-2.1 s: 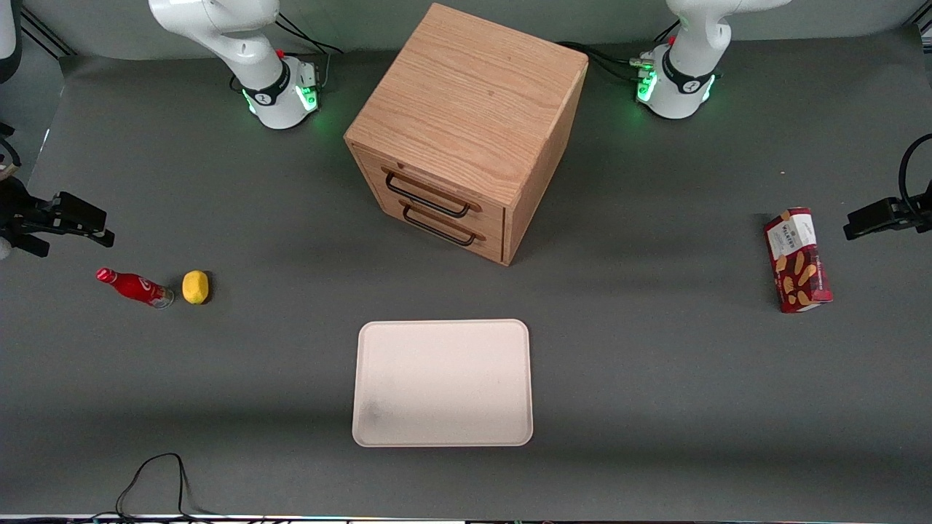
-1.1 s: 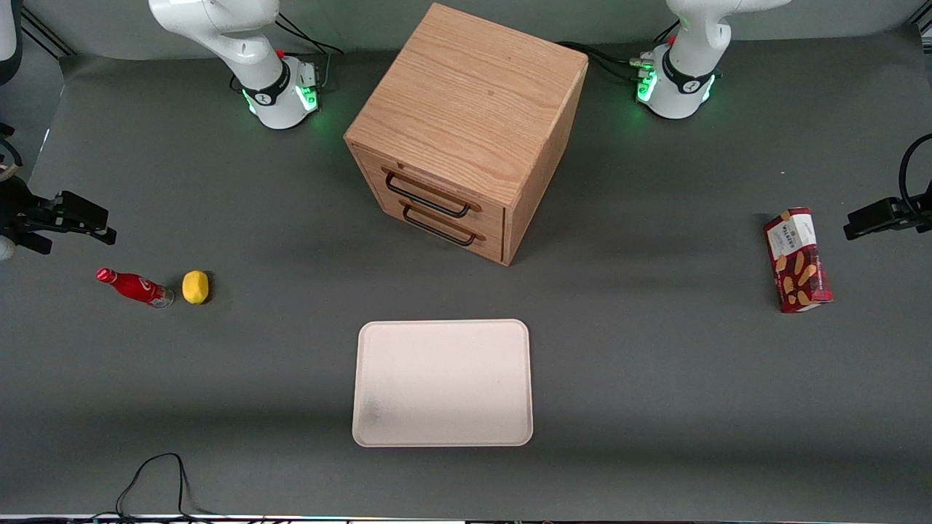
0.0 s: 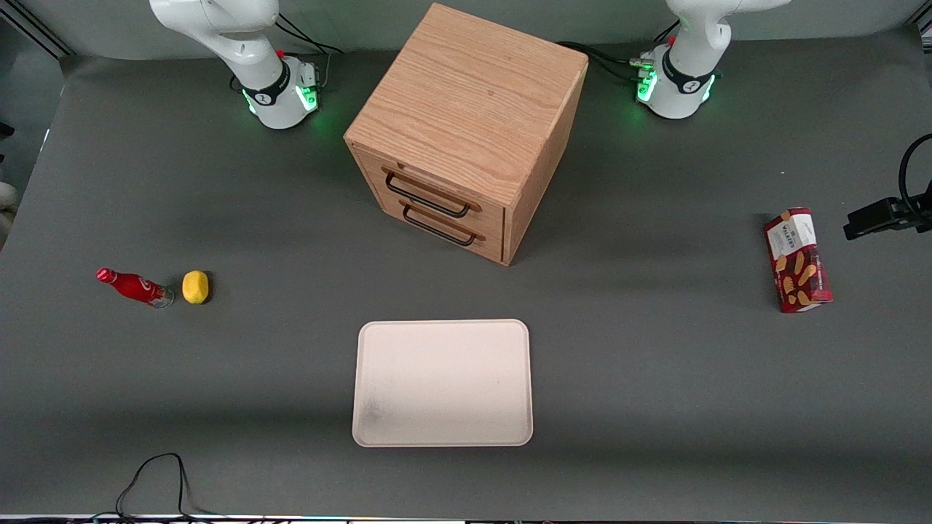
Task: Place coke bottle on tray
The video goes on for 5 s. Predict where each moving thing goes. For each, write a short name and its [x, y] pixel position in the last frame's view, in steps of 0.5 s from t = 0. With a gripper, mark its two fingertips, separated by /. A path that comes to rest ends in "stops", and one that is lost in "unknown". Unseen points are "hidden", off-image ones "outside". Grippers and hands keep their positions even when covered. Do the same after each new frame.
gripper: outside outside/[9, 211] [12, 239]/[59, 229] [60, 253]/[104, 245] [85, 268]/[126, 259] [94, 280]/[134, 269] [96, 288]/[137, 276] [97, 287]/[137, 275] [99, 283]/[139, 271] [116, 281]/[131, 276] [115, 280]/[129, 276]

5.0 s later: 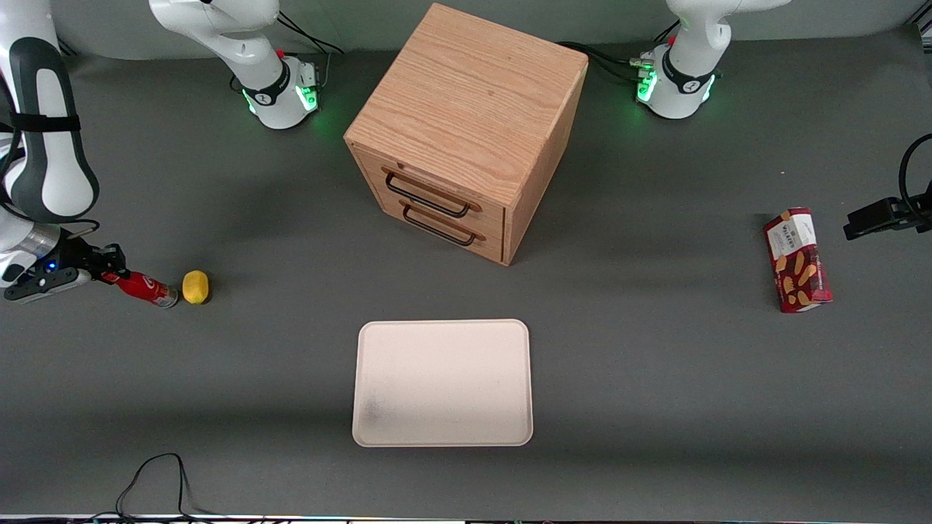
red coke bottle: [144, 288] [96, 268] [35, 238] [64, 243] [202, 284] [277, 316] [331, 343] [359, 374] [374, 399] [376, 407] [376, 410]
gripper: [115, 281]/[128, 276] [55, 268]/[71, 262] outside [6, 228]/[26, 221] [168, 273]/[189, 267] [297, 293]/[317, 291] [312, 322]/[332, 320] [341, 368]/[358, 367] [358, 392]/[374, 390] [360, 395]/[377, 393] [341, 396]/[387, 392]

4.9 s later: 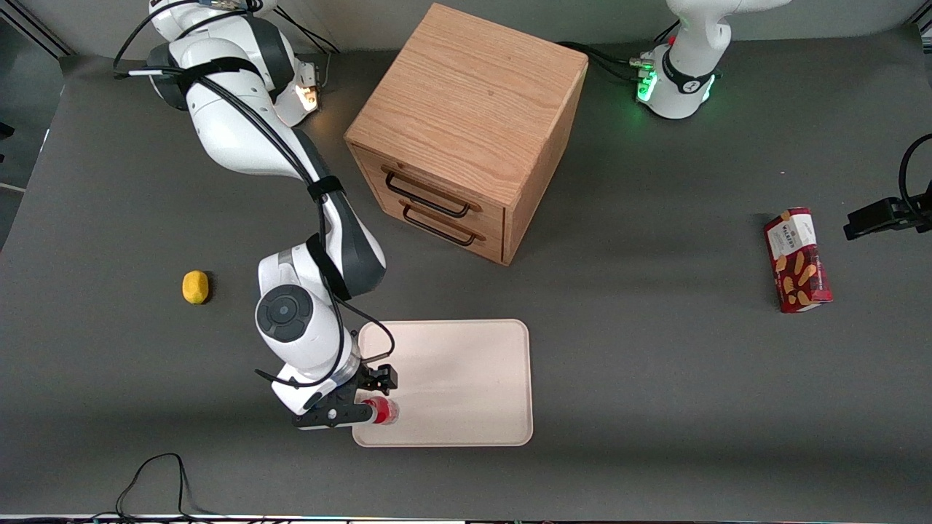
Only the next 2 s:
gripper: [345, 395]/[386, 392] [305, 362]/[356, 359] [172, 258]/[229, 257] [88, 203]/[144, 197] [62, 208]/[116, 203]

